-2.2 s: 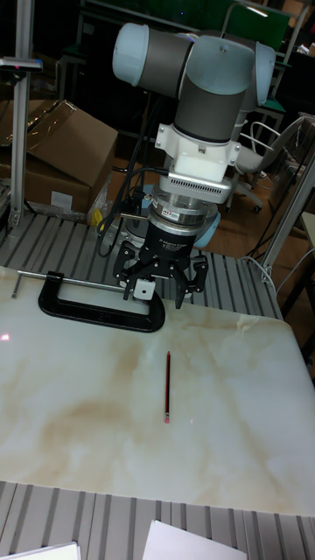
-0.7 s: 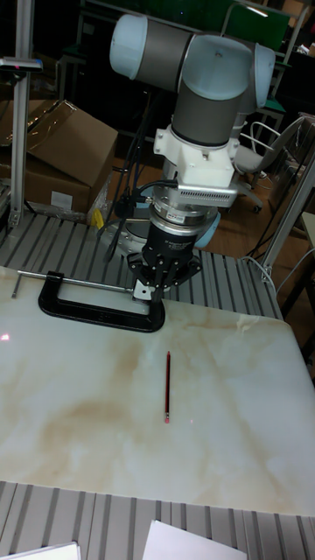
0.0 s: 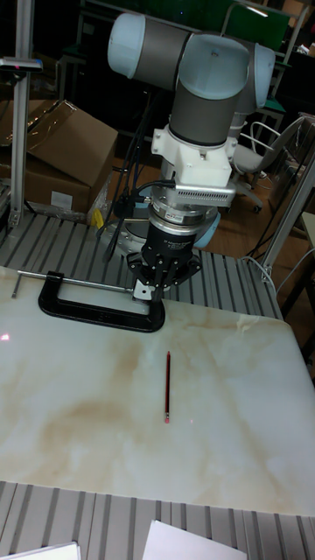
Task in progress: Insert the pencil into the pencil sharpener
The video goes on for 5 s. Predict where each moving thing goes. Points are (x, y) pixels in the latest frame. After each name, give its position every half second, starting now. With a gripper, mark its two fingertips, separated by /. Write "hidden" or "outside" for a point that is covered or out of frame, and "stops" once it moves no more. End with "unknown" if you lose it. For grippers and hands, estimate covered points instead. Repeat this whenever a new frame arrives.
black two-finger gripper: (154, 301)/(158, 302) (154, 301)/(158, 302) (153, 301)/(158, 302) (162, 306)/(166, 307) (167, 314)/(174, 315) (164, 335)/(183, 336) (161, 353)/(188, 355) (161, 368)/(188, 371) (164, 383)/(190, 386) (165, 386)/(190, 389) (163, 387)/(187, 389)

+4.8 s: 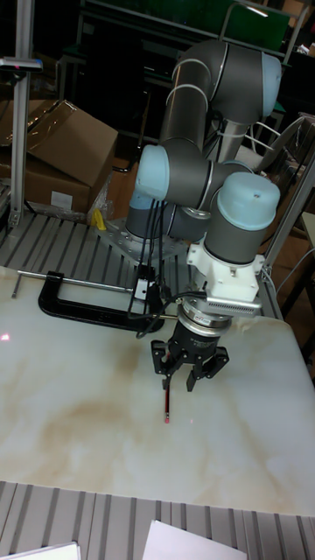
black two-finger gripper: (165, 388)/(190, 391) (160, 384)/(184, 386) (159, 384)/(183, 386) (164, 389)/(187, 392) (164, 392)/(187, 394) (161, 392)/(185, 394) (159, 394)/(180, 396) (159, 394)/(178, 396) (160, 393)/(177, 396) (163, 394)/(175, 396) (167, 394)/(172, 395)

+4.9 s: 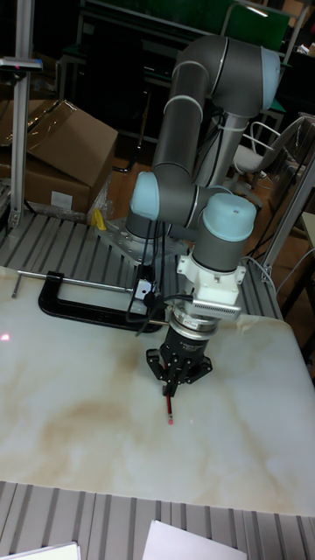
red and black pencil: (167, 387) (170, 384) (167, 368) (159, 353) (151, 344) (146, 339) (144, 336) (143, 335) (144, 333) (144, 332) (144, 329)
black two-finger gripper: (166, 395)/(171, 396) (169, 391)/(175, 392) (166, 375)/(172, 376) (158, 360)/(164, 361) (150, 351)/(155, 352) (144, 346)/(150, 347) (142, 343)/(147, 344) (140, 341)/(146, 342) (141, 340)/(147, 341) (142, 338)/(148, 339) (142, 336)/(148, 337)

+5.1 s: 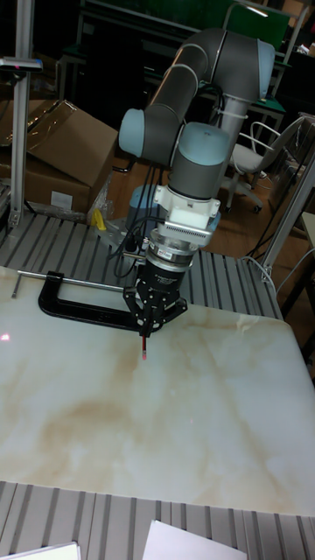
red and black pencil: (144, 329) (144, 327) (145, 326) (145, 326) (144, 325) (144, 323) (144, 321) (144, 320) (143, 319) (144, 317) (144, 316)
black two-finger gripper: (142, 335)/(148, 336) (142, 334)/(148, 335) (143, 332)/(149, 333) (143, 332)/(149, 333) (142, 332)/(148, 333) (141, 329)/(147, 330) (142, 327)/(147, 328) (141, 326)/(147, 327) (141, 324)/(147, 325) (141, 323)/(147, 324) (141, 321)/(147, 322)

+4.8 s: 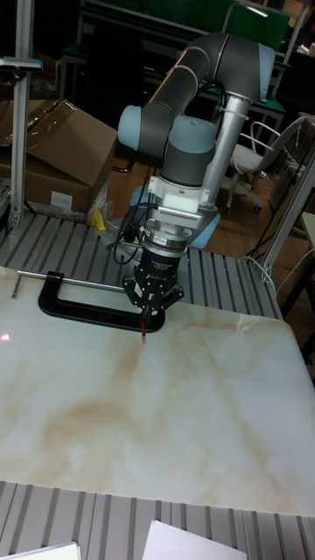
red and black pencil: (144, 316) (144, 315) (144, 314) (144, 313) (144, 313) (144, 311) (145, 305) (145, 303) stops
black two-finger gripper: (141, 322)/(147, 323) (141, 321)/(147, 322) (141, 319)/(147, 320) (141, 318)/(147, 319) (141, 318)/(147, 319) (142, 316)/(147, 317) (143, 310)/(148, 311) (142, 307)/(147, 308) (142, 307)/(148, 308) (143, 306)/(149, 307) (141, 305)/(152, 307)

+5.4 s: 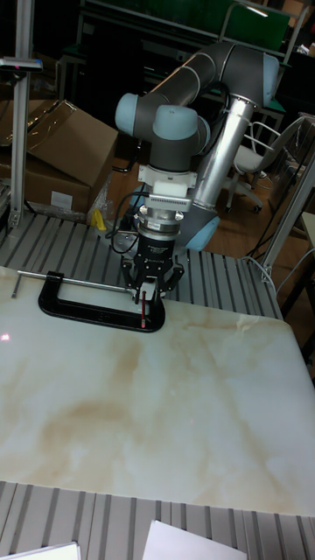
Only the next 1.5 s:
black two-finger gripper: (137, 303)/(155, 307) (140, 308)/(154, 311) (144, 313)/(152, 315) (147, 317)/(151, 318)

